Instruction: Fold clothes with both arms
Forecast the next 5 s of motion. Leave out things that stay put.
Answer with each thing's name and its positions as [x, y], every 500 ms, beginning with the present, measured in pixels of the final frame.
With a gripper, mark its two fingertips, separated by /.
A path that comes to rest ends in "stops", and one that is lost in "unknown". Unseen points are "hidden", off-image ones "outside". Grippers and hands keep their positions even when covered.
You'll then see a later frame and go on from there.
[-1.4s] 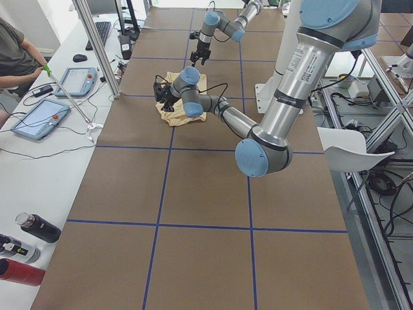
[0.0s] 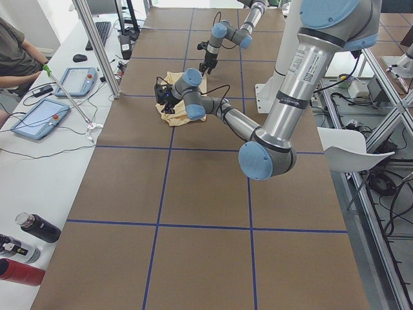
pale yellow shirt: [183, 99] [183, 98] [183, 98] [189, 96] [203, 91] [215, 87] stops
robot's left gripper: [162, 112]/[161, 105] [162, 113]/[161, 106] [163, 113]/[162, 107] [164, 110]/[163, 103] [173, 103]/[172, 96] [189, 100]/[187, 92] [210, 107]/[208, 100] [215, 115]/[214, 109] [213, 115]/[211, 108] [210, 110]/[210, 103] [207, 106]/[210, 99]
robot's right gripper: [202, 76]/[208, 74] [200, 77]/[205, 75] [202, 75]/[202, 75] [214, 64]/[214, 64] [242, 66]/[242, 65] [249, 67]/[253, 64] [223, 54]/[233, 51] [207, 49]/[218, 45] stops

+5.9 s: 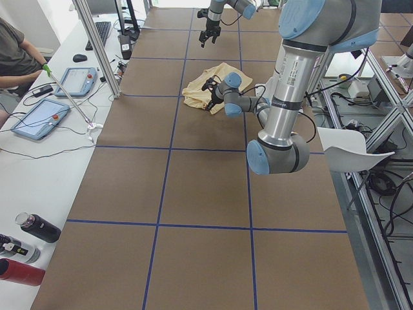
pale yellow shirt: [214, 88] [214, 88] [214, 88] [208, 92] [199, 98] [192, 102] stops
robot's left gripper: [206, 109]/[210, 105] [208, 111]/[212, 107] [210, 112]/[210, 112] [197, 111]/[197, 111] [166, 111]/[166, 111] [148, 111]/[149, 110] [147, 114]/[157, 106] [164, 120]/[172, 107] [175, 117]/[179, 102] stops
robot's right gripper: [202, 47]/[212, 43] [202, 47]/[212, 43] [201, 47]/[211, 43] [199, 46]/[209, 42] [198, 44]/[208, 41] [196, 45]/[207, 42] [195, 54]/[206, 51] [198, 67]/[210, 66] [207, 82]/[218, 81] [212, 88]/[223, 87] [215, 91]/[225, 89]

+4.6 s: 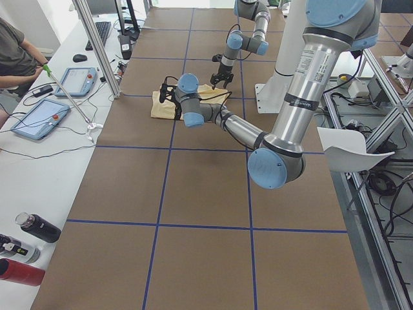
robot's left gripper: [176, 116]/[179, 100] [176, 115]/[179, 100] [177, 116]/[180, 101] [177, 116]/[180, 100] [183, 112]/[182, 96] [210, 109]/[204, 94] [227, 113]/[220, 101] [229, 112]/[223, 103] [229, 114]/[223, 106] [229, 115]/[223, 107] [228, 115]/[224, 109]
robot's right gripper: [213, 89]/[223, 88] [215, 91]/[225, 89] [216, 92]/[224, 91] [220, 92]/[221, 92] [221, 87]/[222, 87] [223, 82]/[224, 82] stops

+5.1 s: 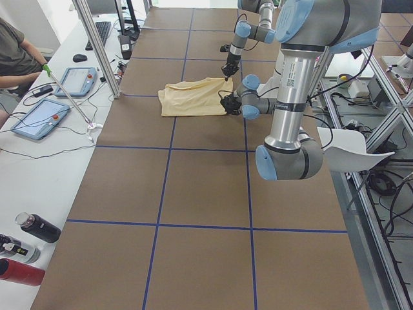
pale yellow shirt: [196, 98] [199, 97] [202, 96] [200, 96] [198, 97] [195, 98] [193, 98] [191, 99] [189, 99] stops
robot's left gripper: [228, 114]/[225, 110] [229, 111]/[229, 111] [235, 102]/[235, 102] [237, 89]/[237, 89] [214, 90]/[213, 90] [194, 96]/[194, 96] [183, 107]/[183, 107] [178, 109]/[178, 109] [174, 112]/[174, 112] [167, 113]/[162, 106] [166, 113]/[158, 99]
robot's right gripper: [226, 80]/[226, 80] [226, 80]/[226, 80] [229, 75]/[230, 75] [233, 66]/[233, 66] [212, 66]/[212, 66] [194, 72]/[195, 72] [184, 77]/[184, 77] [179, 80]/[179, 80] [176, 81]/[178, 81] [165, 75]/[177, 75] [162, 63]/[174, 61]

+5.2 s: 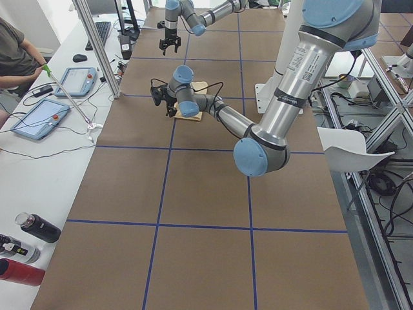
robot's left gripper: [167, 115]/[162, 100] [170, 140]/[174, 124] [163, 180]/[175, 164] [165, 200]/[178, 182] [166, 202]/[178, 183] [168, 196]/[179, 177] [171, 196]/[181, 177] [174, 200]/[184, 180] stops
robot's right gripper: [164, 55]/[175, 53] [172, 32]/[179, 28] [184, 13]/[186, 8] [193, 3]/outside [196, 5]/outside [197, 7]/[198, 2] stops

